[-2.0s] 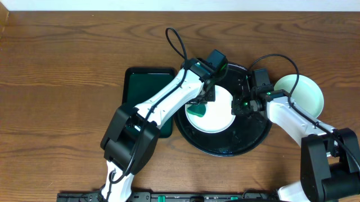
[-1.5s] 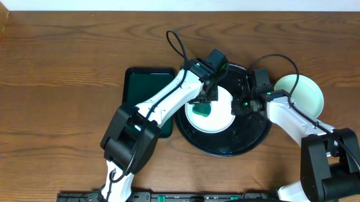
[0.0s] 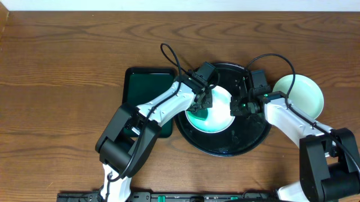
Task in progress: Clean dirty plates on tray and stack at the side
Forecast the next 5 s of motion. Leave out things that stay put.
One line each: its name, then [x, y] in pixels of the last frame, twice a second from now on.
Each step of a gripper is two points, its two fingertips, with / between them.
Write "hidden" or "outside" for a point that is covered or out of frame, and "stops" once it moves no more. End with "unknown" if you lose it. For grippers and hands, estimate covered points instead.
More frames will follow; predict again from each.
green sponge: [200, 109] [204, 111] [211, 116] [209, 115] [201, 108] [199, 105] [206, 102] [208, 97] [204, 99] [210, 104] [210, 105]
robot's left gripper: [201, 105]/[202, 105] [204, 106]/[205, 106] [215, 113]/[216, 113] [213, 105]/[214, 105] [201, 101]/[202, 101] [201, 100]/[202, 100] [215, 105]/[216, 105] [214, 93]/[215, 93] [202, 97]/[203, 97] [211, 100]/[212, 101] [213, 95]/[214, 95]

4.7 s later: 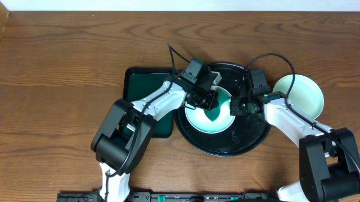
green sponge: [216, 106] [207, 104] [197, 101] [200, 100] [210, 95] [206, 103] [201, 111] [207, 114] [215, 111] [206, 109] [199, 111]
robot's left gripper: [217, 104]/[218, 104] [204, 93]/[205, 93] [198, 99]/[199, 99] [203, 97]/[204, 98] [211, 93]/[212, 94] [202, 96]/[203, 96] [197, 108]/[198, 108] [207, 110]/[208, 109] [221, 110]/[222, 110] [197, 103]/[198, 103] [202, 106]/[203, 106]

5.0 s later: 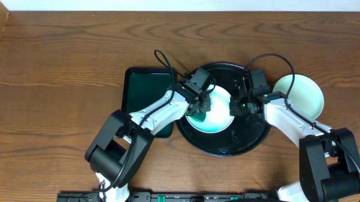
green sponge: [199, 111] [216, 113] [179, 93] [151, 108] [137, 115] [141, 115] stops
robot's left gripper: [202, 106]/[203, 106] [218, 109]/[219, 109] [177, 91]/[178, 91] [134, 106]/[136, 105] [134, 112]/[137, 112] [140, 111]/[142, 111] [141, 112]/[143, 111] [136, 115]/[150, 110] [98, 84]/[117, 73] [92, 88]/[111, 76] [92, 88]/[111, 75]
robot's right gripper: [233, 107]/[233, 107] [233, 107]/[233, 107] [232, 107]/[232, 107] [231, 107]/[231, 107] [230, 108]/[230, 108] [230, 108]/[230, 108] [230, 108]/[230, 108] [230, 108]/[230, 108] [224, 106]/[233, 106] [228, 107]/[233, 107] [233, 109]/[233, 109]

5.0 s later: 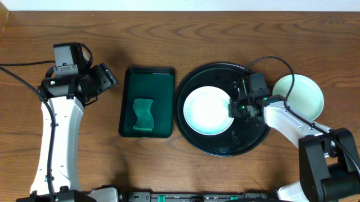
white plate: [209, 111] [218, 107] [221, 101] [219, 99] [218, 99] [218, 100] [218, 99] [218, 98] [219, 98] [192, 91] [168, 84]
robot's right gripper: [233, 109]/[233, 109] [244, 110]/[244, 110] [246, 101]/[246, 101] [244, 99]/[244, 99] [243, 100]/[243, 100] [243, 100]/[243, 100] [243, 99]/[243, 99] [242, 98]/[242, 98] [243, 98]/[243, 98] [224, 71]/[224, 71] [190, 78]/[190, 78]

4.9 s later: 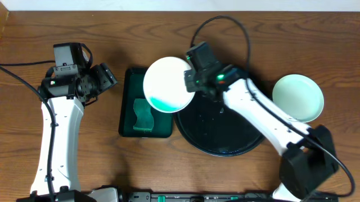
white plate: [169, 85] [164, 80] [164, 74] [160, 66] [157, 60] [154, 54] [152, 50] [152, 50] [152, 50] [152, 50] [153, 56]
robot's right gripper: [193, 77]/[193, 77] [188, 72]/[188, 72] [186, 64]/[186, 64] [178, 54]/[178, 54] [168, 44]/[168, 44] [166, 48]/[166, 48] [166, 48]/[166, 48] [166, 48]/[166, 48] [166, 48]/[166, 48] [166, 48]/[166, 48] [166, 51]/[166, 51]

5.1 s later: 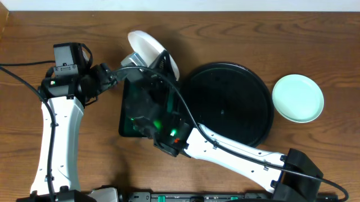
white plate: [154, 57] [156, 71] [165, 68] [200, 59] [260, 61] [285, 64] [283, 71] [280, 74] [285, 76] [302, 85] [300, 89]
robot's right gripper: [166, 54]/[166, 54] [176, 65]/[176, 65] [179, 66]/[179, 66] [232, 49]/[232, 49] [295, 62]/[295, 62] [319, 71]/[319, 71] [311, 76]/[311, 76] [308, 78]/[308, 78] [311, 78]/[311, 78] [332, 99]/[332, 99] [321, 109]/[321, 109]

